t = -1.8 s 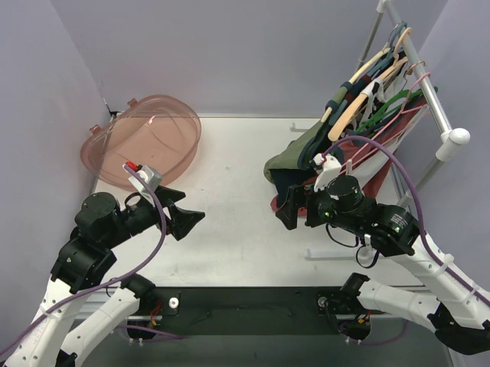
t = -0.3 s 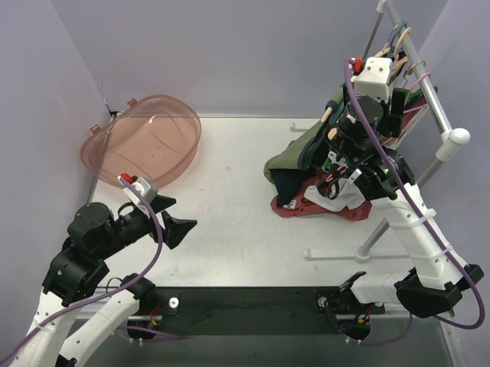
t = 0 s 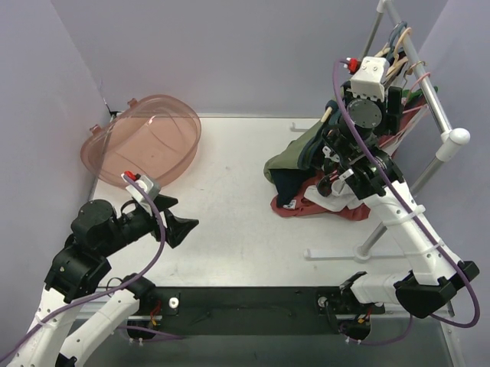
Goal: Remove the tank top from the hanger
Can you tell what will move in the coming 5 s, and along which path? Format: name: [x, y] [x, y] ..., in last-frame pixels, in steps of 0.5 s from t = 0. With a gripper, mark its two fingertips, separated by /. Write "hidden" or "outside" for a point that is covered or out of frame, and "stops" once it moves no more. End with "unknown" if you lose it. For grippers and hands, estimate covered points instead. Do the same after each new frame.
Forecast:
pink wire hanger: [389, 134] [389, 134] [389, 134] [393, 127] [375, 139] [334, 140] [285, 129] [255, 141] [236, 157] [231, 162] [238, 162]
white tank top: [358, 174] [358, 174] [358, 174] [356, 174] [349, 180] [332, 188] [303, 179] [277, 188] [253, 203] [235, 209] [233, 211]
left gripper: [178, 200]/[199, 222] [180, 200]/[201, 220] [181, 201]/[201, 219] [181, 200]/[201, 219] [184, 196]/[204, 215] [189, 187]/[207, 208] [188, 190]/[205, 214] [198, 192]/[213, 217] [209, 189]/[222, 215] [213, 187]/[221, 205] [211, 199]/[211, 203]
right gripper: [383, 88]/[400, 89] [406, 86]/[421, 84] [411, 89]/[417, 87] [415, 82]/[420, 81] [390, 94]/[394, 93] [325, 93]/[330, 92] [271, 84]/[275, 84] [254, 96]/[258, 95] [249, 110]/[253, 108] [250, 111]/[254, 110] [259, 112]/[264, 110]

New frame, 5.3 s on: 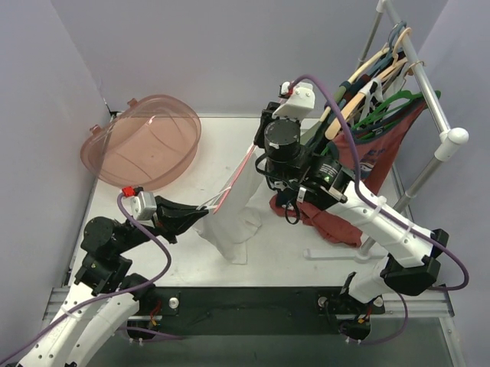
pink wire hanger: [245, 161] [236, 163] [241, 167] [247, 174] [252, 188] [258, 199] [294, 224] [312, 244] [312, 247] [310, 246] [304, 242]
white tank top: [233, 213] [228, 216] [234, 206] [238, 198] [240, 197] [242, 197] [236, 200] [221, 179] [183, 159] [140, 146] [149, 154]
left gripper: [207, 208]/[208, 212] [201, 216]/[201, 219] [196, 207]/[204, 218] [195, 197]/[210, 215] [217, 182]/[231, 203] [236, 184]/[238, 189] [229, 172]/[229, 176] [210, 145]/[210, 149] [177, 126]/[178, 129] [144, 114]/[146, 117] [146, 108]/[158, 132]
right gripper: [267, 109]/[272, 108] [251, 103]/[256, 102] [246, 117]/[250, 116] [242, 131]/[245, 130] [244, 144]/[248, 142] [250, 154]/[253, 151] [288, 182]/[290, 179] [301, 206]/[303, 203] [301, 209]/[303, 206] [298, 209]/[300, 206] [293, 204]/[296, 201]

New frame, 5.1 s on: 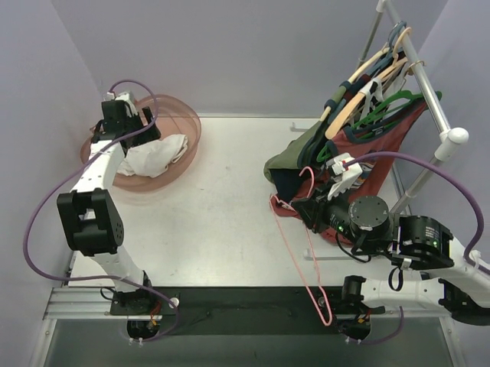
pink wire hanger: [302, 242] [288, 219] [269, 204] [258, 195] [254, 187] [253, 188] [256, 184] [261, 185] [266, 194] [274, 203] [294, 199]
left gripper: [148, 108]/[161, 135] [188, 143]/[203, 164] [210, 182]/[221, 202] [211, 192]/[220, 215] [208, 194]/[220, 217] [206, 185]/[220, 208] [211, 196]/[221, 212] [214, 202]/[217, 210] [212, 209]/[212, 214] [216, 219]/[216, 223] [234, 213]/[235, 216]
right gripper: [292, 203]/[295, 200] [292, 182]/[296, 179] [281, 165]/[285, 163] [270, 155]/[274, 153] [264, 149]/[267, 147] [262, 150]/[266, 148] [260, 146]/[264, 144] [262, 149]/[266, 149] [267, 164]/[275, 174] [274, 188]/[282, 215] [287, 221]/[281, 258]

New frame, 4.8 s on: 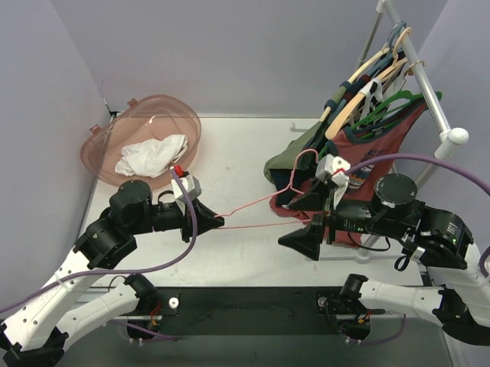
pink wire hanger: [282, 206] [323, 182] [369, 150] [397, 145] [403, 149] [408, 151] [400, 151] stops
left gripper: [224, 219]/[224, 223] [259, 197]/[260, 200] [298, 168]/[299, 172] [328, 161]/[328, 166] [334, 160]/[334, 169] [332, 145]/[334, 164] [338, 147]/[334, 174] [344, 145]/[336, 172] [338, 140]/[332, 163] [337, 140]/[332, 159] [339, 144]/[335, 157]
right gripper: [288, 206]/[278, 242] [285, 257]/[287, 294] [290, 266]/[294, 301] [294, 268]/[298, 303] [296, 268]/[299, 303] [301, 265]/[302, 298] [303, 265]/[305, 297] stops

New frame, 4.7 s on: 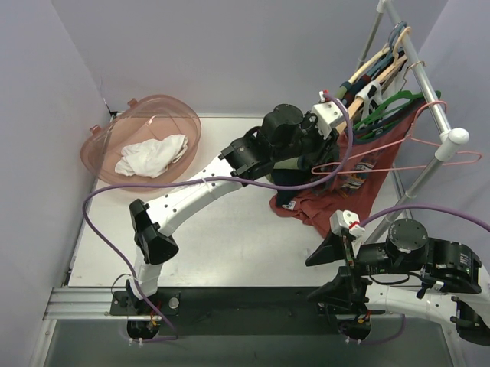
green plastic hanger: [384, 116] [388, 119] [387, 118] [381, 111] [374, 111] [356, 115] [334, 122] [306, 134] [285, 151] [274, 158] [264, 161]
red printed tank top: [354, 175] [355, 177] [355, 177] [351, 174] [346, 173] [337, 174] [327, 175] [309, 185] [294, 199] [286, 203] [280, 204]
left gripper: [339, 143]/[334, 159] [339, 145]/[336, 154] [335, 145]/[334, 149] [331, 135]/[331, 140] [324, 132]/[325, 136] [304, 138]/[304, 142] [279, 146]/[279, 151] [249, 161]/[249, 165] [229, 178]/[229, 183] [216, 182]/[221, 192] [204, 183]/[215, 200]
right gripper: [306, 265]/[307, 298] [307, 263]/[308, 297] [309, 262]/[310, 295] [309, 261]/[310, 295] [308, 260]/[309, 293] [316, 232]/[311, 260] [327, 196]/[314, 218] [332, 149]/[310, 162] [297, 128]/[286, 133] [277, 124]/[272, 126] [267, 122]/[263, 125]

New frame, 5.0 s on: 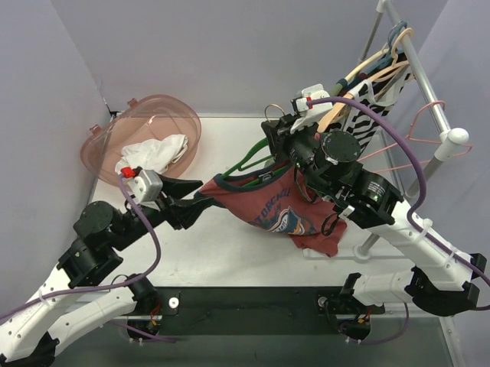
green plastic hanger: [263, 161] [259, 153] [256, 148] [259, 148] [260, 151] [255, 153] [251, 157] [252, 159] [259, 162] [260, 166] [259, 175]
red printed tank top: [279, 204] [267, 202] [258, 201] [251, 202] [243, 206] [230, 210] [222, 214] [225, 216] [237, 220] [238, 222] [239, 226]
left gripper: [203, 183]/[214, 200] [200, 194]/[216, 214] [198, 189]/[217, 199] [199, 192]/[211, 196] [193, 197]/[194, 200] [176, 195]/[177, 198] [168, 194]/[169, 197] [167, 194]/[172, 199] [178, 195]/[191, 205] [185, 196]/[197, 214] [193, 205]/[199, 228]
right gripper: [266, 122]/[262, 125] [268, 110]/[263, 112] [266, 106]/[261, 108] [272, 109]/[268, 111] [278, 114]/[274, 116] [273, 116]/[269, 118] [271, 120]/[267, 122] [271, 122]/[267, 124] [274, 120]/[270, 122] [274, 123]/[269, 125] [271, 128]/[266, 131]

